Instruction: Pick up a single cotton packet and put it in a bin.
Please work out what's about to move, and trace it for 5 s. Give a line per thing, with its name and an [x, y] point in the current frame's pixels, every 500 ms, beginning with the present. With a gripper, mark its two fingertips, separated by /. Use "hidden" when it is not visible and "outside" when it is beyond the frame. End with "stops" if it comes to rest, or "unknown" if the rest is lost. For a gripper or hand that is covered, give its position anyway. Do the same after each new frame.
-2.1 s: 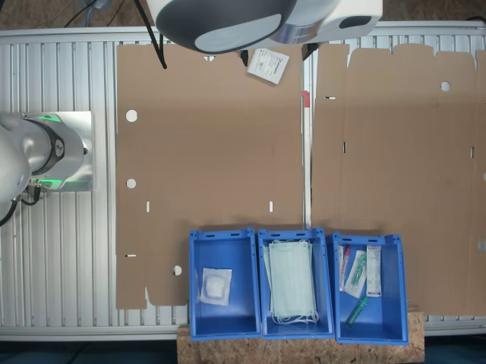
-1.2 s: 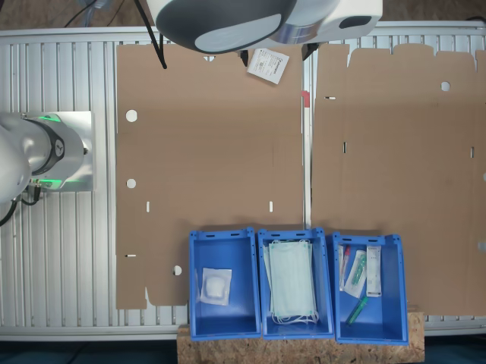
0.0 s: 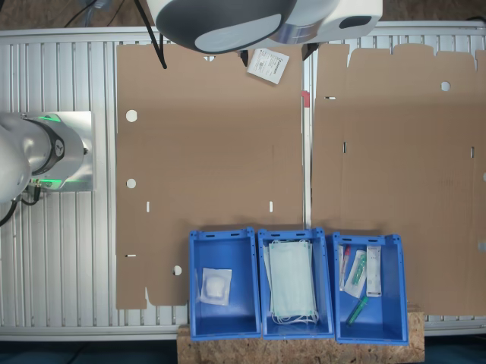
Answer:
gripper: [302, 57]/[247, 63] [302, 57]/[247, 63] [302, 57]/[247, 63] [302, 57]/[247, 63] [302, 57]/[247, 63] [301, 53]/[246, 59] [295, 27]/[240, 36] [286, 1]/[232, 15] outside outside outside

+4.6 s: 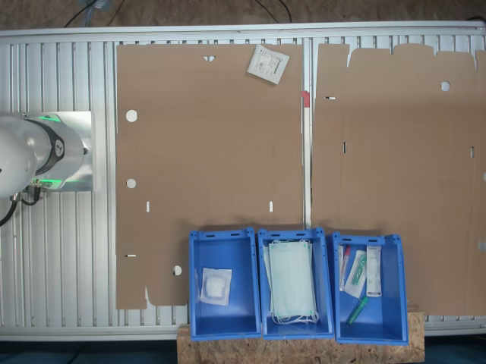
gripper: outside outside outside outside outside outside outside outside outside outside/[264, 6] [289, 30]/[255, 40]

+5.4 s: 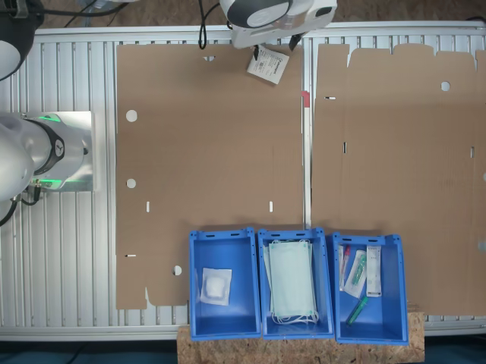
gripper: [291, 49]/[257, 58] [294, 54]/[262, 64] [288, 39]/[257, 51] [286, 34]/[256, 49] [284, 40]/[255, 56] [270, 46]/[244, 63] [268, 47]/[243, 66] [270, 52]/[245, 72] [274, 55]/[249, 75] [288, 44]/[263, 66] [287, 41]/[263, 63]

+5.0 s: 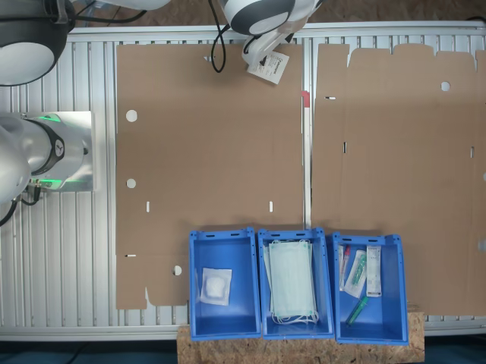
gripper: [287, 41]/[263, 63] [279, 49]/[256, 70] [278, 67]/[254, 87] [278, 71]/[255, 90] [280, 69]/[257, 89] [278, 62]/[255, 82] stops

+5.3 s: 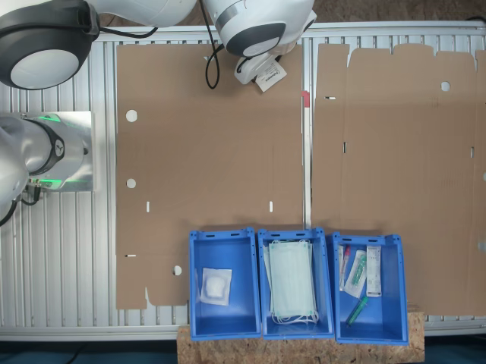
white cotton packet with printed label: [266, 72] [266, 72] [266, 72] [267, 72] [268, 72] [268, 70] [269, 63] [276, 45] [280, 74] [281, 157] hidden
gripper: [277, 60]/[254, 81] [277, 60]/[254, 81] [277, 61]/[254, 81] [277, 61]/[254, 81] [268, 68]/[262, 73] [267, 69]/[264, 72] [266, 59]/[263, 62] [273, 34]/[269, 38] [278, 66]/[273, 70] [277, 175]/[272, 177] [257, 251]/[251, 253]

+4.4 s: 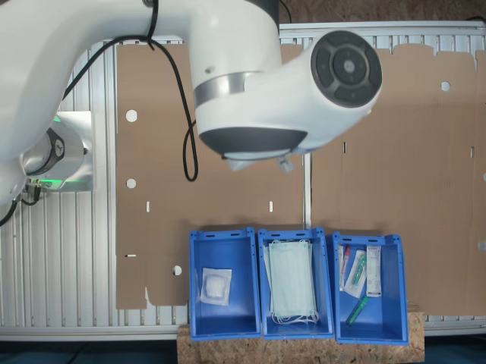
white cotton packet with printed label: [281, 157] hidden hidden hidden hidden [239, 308] [241, 310] [241, 310] hidden hidden hidden
gripper: [279, 152]/[273, 154] [262, 241]/[256, 243] [235, 271]/[230, 273] [231, 288]/[225, 290] [234, 295]/[229, 297] [239, 297]/[234, 299] [240, 298]/[235, 301] [240, 299]/[235, 301] [244, 297]/[231, 303] [256, 291]/[218, 309] [257, 290]/[218, 310]

